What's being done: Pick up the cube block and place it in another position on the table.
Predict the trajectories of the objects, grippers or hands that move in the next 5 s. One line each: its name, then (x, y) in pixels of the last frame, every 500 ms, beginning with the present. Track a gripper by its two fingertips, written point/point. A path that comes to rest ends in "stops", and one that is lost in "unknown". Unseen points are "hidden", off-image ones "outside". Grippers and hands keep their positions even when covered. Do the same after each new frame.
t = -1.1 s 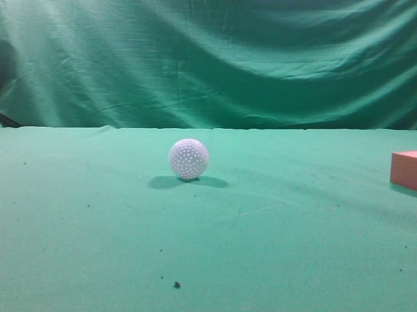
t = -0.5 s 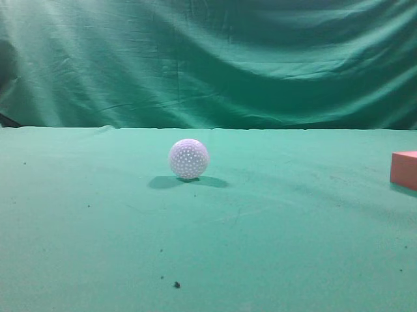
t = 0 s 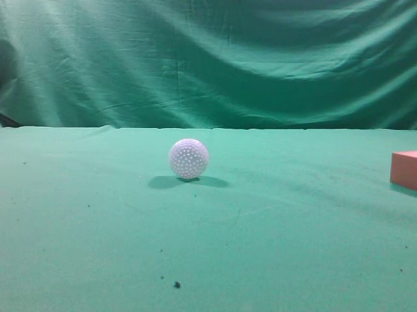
reddish cube block: (414, 170) (414, 170) (414, 170) (409, 163) (394, 138) (378, 112) (316, 99) (313, 139) stops
black robot gripper: outside outside outside outside outside (369, 120)/(404, 116) (307, 107)/(335, 104) (292, 148)/(334, 145) (331, 66)/(348, 65) outside outside

